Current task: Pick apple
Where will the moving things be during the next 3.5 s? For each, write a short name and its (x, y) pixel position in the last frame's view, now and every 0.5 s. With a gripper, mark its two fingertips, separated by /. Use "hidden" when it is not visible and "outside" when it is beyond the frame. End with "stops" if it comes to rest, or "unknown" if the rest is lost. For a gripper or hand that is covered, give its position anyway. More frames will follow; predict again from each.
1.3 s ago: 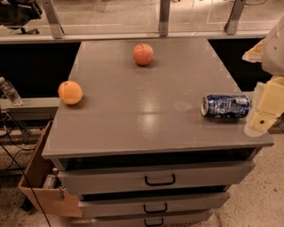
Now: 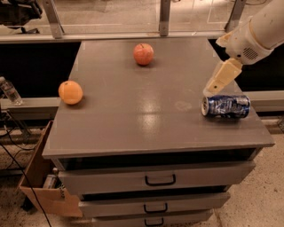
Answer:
red apple: (143, 55) (143, 55) (143, 55) (143, 55) (143, 55) (145, 53) (146, 52) (149, 47)
robot gripper: (207, 93)/(217, 42) (183, 88)/(197, 45) (160, 83)/(178, 47) (143, 79)/(162, 49) (132, 74)/(149, 47) (134, 66)/(147, 46) (136, 59)/(145, 45) (140, 51)/(146, 40)

